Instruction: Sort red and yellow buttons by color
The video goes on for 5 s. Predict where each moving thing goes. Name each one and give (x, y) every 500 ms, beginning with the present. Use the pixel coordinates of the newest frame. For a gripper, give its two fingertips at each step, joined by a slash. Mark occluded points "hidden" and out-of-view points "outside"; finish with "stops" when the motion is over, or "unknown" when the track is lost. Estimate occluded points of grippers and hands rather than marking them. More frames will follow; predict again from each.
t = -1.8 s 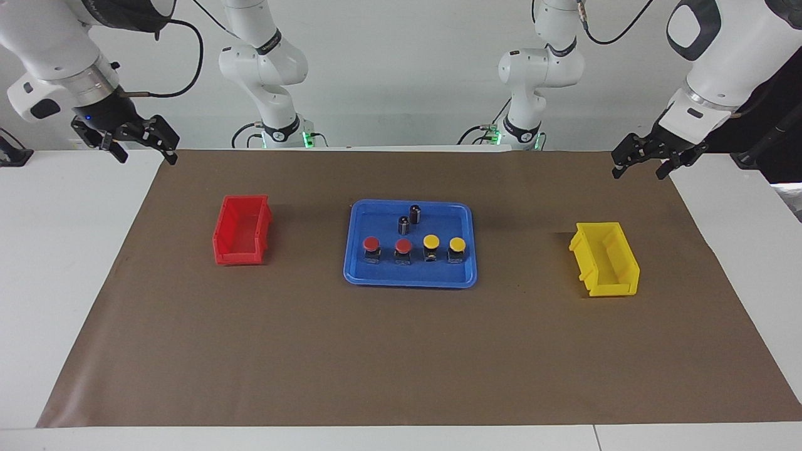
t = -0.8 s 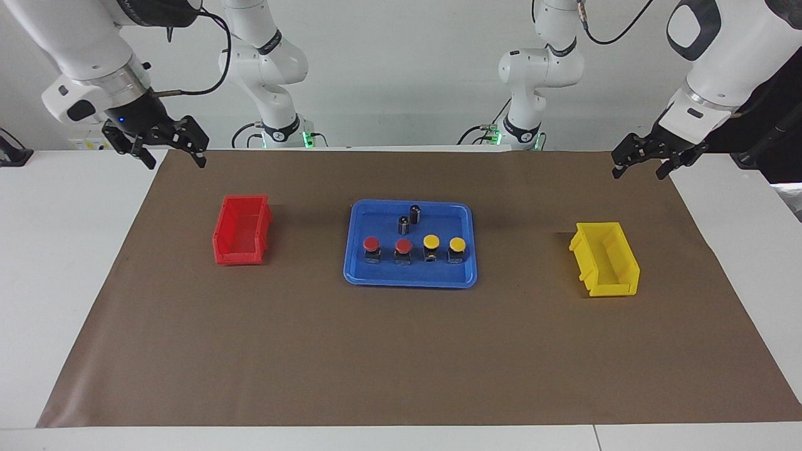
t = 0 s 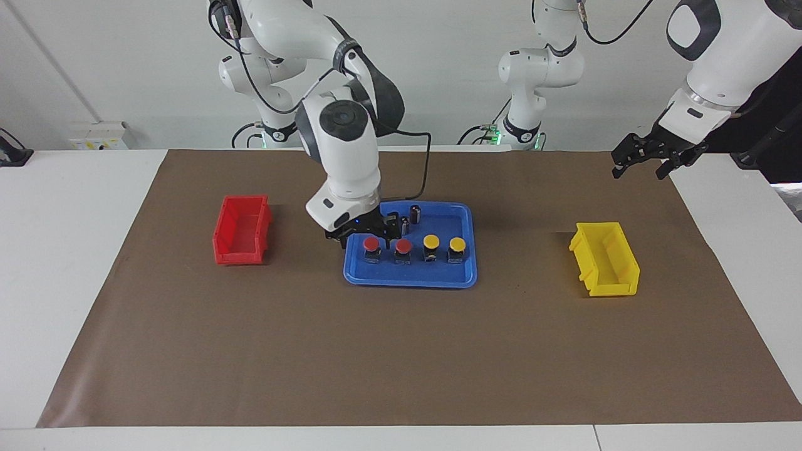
red button: (371, 249) (371, 249) (371, 249) (371, 249) (368, 250) (336, 238) (263, 204) (234, 212) (239, 220) stops
yellow button: (456, 249) (456, 249) (456, 249) (456, 249) (456, 249) (456, 249) (456, 249) (456, 249) (460, 243) (546, 236) (604, 241)
robot's left gripper: (619, 175)/(659, 175) (619, 175)/(659, 175) (615, 173)/(656, 174) (609, 173)/(650, 174) (529, 193)/(569, 193) (467, 228)/(502, 226) (453, 249)/(479, 248) (445, 246)/(470, 245) (451, 243)/(465, 242) (528, 221)/(544, 219) (617, 236)/(634, 234)
robot's right gripper: (346, 247)/(386, 247) (353, 254)/(389, 254) (357, 252)/(388, 251) (357, 250)/(383, 250) (366, 247)/(382, 246) (340, 239)/(355, 239) (253, 200)/(268, 198) (224, 208)/(238, 206) (233, 219)/(247, 217) (239, 220)/(252, 218) (229, 221)/(251, 217)

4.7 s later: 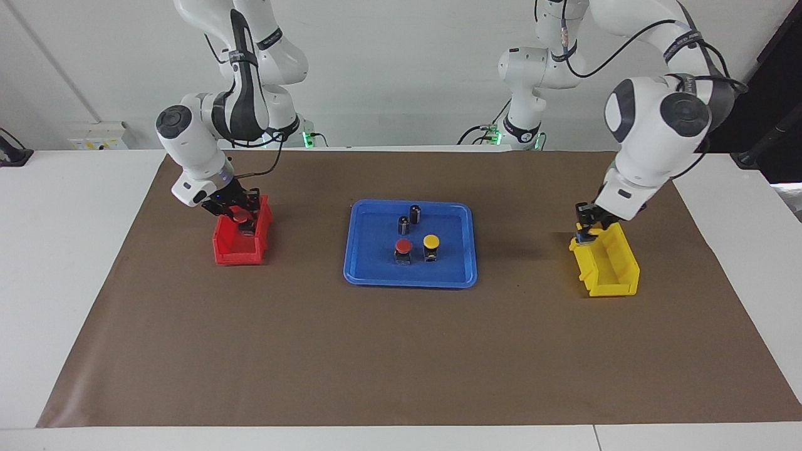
red button: (402, 251) (402, 251) (402, 251) (402, 251) (402, 251) (402, 251) (402, 251) (374, 241) (341, 230) (308, 219) (275, 224)
yellow button: (589, 233) (614, 247) (602, 249) stops
yellow button: (430, 248) (430, 248) (430, 248) (430, 248) (430, 248) (430, 248) (430, 248) (430, 248) (430, 248) (430, 248) (454, 244)
robot's left gripper: (587, 229)/(604, 227) (616, 241)/(632, 239) (598, 245)/(613, 245) (597, 246)/(618, 244) (616, 230)/(654, 228) (597, 224)/(637, 223) (568, 224)/(606, 224) (494, 238)/(530, 237) (447, 250)/(482, 249) (420, 247)/(453, 246) (423, 245)/(439, 244)
robot's right gripper: (235, 220)/(254, 217) (221, 220)/(244, 216) (239, 213)/(275, 208) (355, 238)/(393, 237) (381, 252)/(415, 252) (388, 250)/(417, 249) (388, 246)/(414, 245) (393, 248)/(409, 247) (387, 245)/(403, 245) (304, 215)/(321, 214) (224, 208)/(242, 205)

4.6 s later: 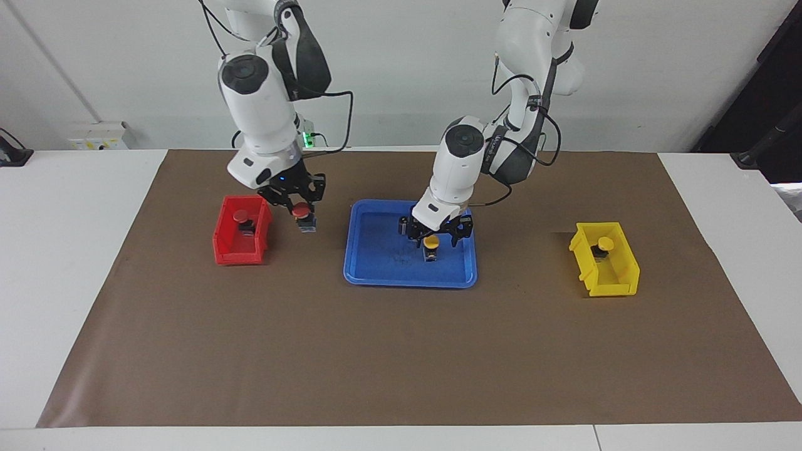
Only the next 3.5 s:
red button: (303, 218) (271, 225) (238, 233) (234, 236) (240, 237) stops
yellow button: (430, 248) (458, 243) (486, 239) (589, 252) (638, 263) (627, 269) (615, 271) (612, 273)
robot's left gripper: (418, 246)/(451, 245) (424, 245)/(438, 244) (461, 236)/(476, 233) (583, 247)/(599, 244) (644, 259)/(660, 256) (623, 264)/(638, 262) (610, 266)/(625, 264) (602, 267)/(631, 264)
robot's right gripper: (291, 212)/(308, 209) (222, 209)/(240, 207) (225, 228)/(241, 225) (223, 230)/(239, 228) (229, 231)/(245, 229) (230, 233)/(246, 231) (221, 233)/(245, 230) (191, 209)/(223, 205)

